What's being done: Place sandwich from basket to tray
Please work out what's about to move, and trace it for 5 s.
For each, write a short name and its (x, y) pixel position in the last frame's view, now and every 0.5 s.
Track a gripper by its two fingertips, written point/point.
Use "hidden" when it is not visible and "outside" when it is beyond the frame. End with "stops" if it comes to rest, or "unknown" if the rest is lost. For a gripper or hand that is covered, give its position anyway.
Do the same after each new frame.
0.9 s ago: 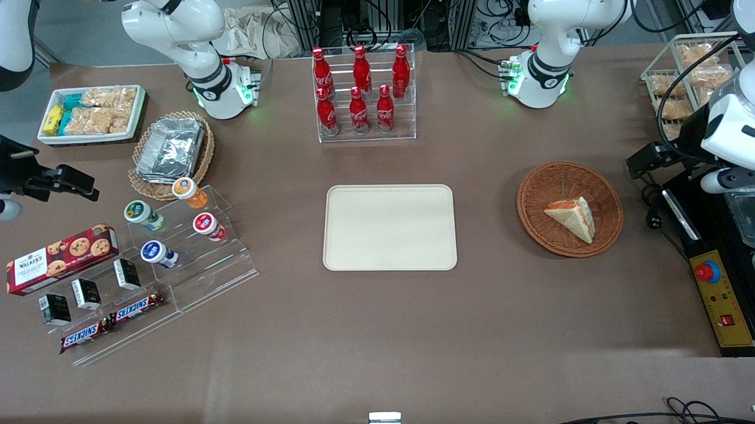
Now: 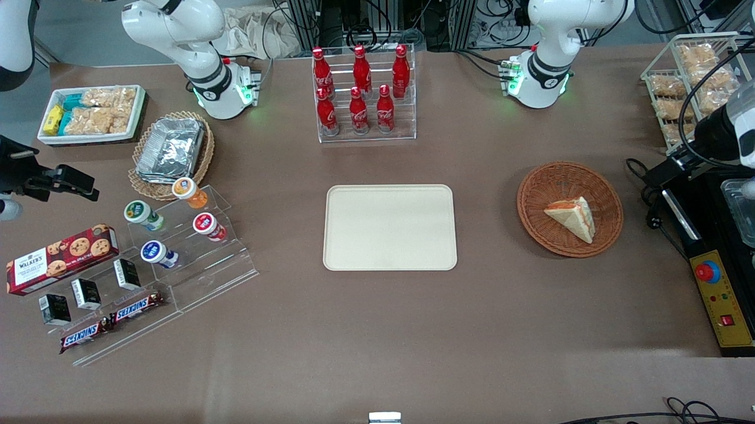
triangular sandwich: (573, 218) (573, 218) (573, 218) (573, 218) (573, 218) (573, 220) (573, 222) (579, 222) (601, 211) (632, 186) (597, 173)
gripper: (647, 182)/(684, 160) (627, 198)/(656, 172) (599, 212)/(617, 185) (584, 221)/(598, 195) (572, 223)/(585, 197) (568, 226)/(580, 203) (569, 223)/(574, 213) (574, 223)/(577, 217) (591, 211)/(596, 205) (633, 181)/(641, 174) (584, 159)/(595, 155)

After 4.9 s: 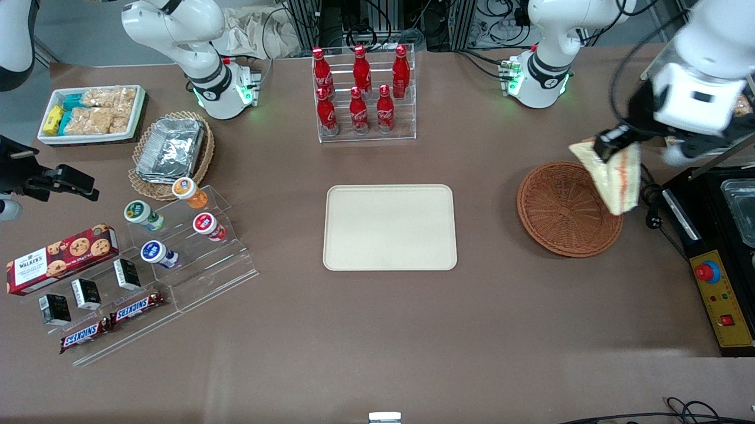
triangular sandwich: (611, 172) (511, 180) (460, 201) (440, 218) (439, 227) (439, 232) stops
gripper: (599, 162)/(610, 157) (503, 161)/(515, 159) (447, 182)/(458, 182) (437, 200)/(446, 200) (434, 214)/(442, 214) (434, 221)/(442, 221) (429, 223)/(447, 224) (424, 228)/(456, 226) (433, 214)/(473, 205) (509, 201)/(552, 186) (576, 194)/(622, 178)

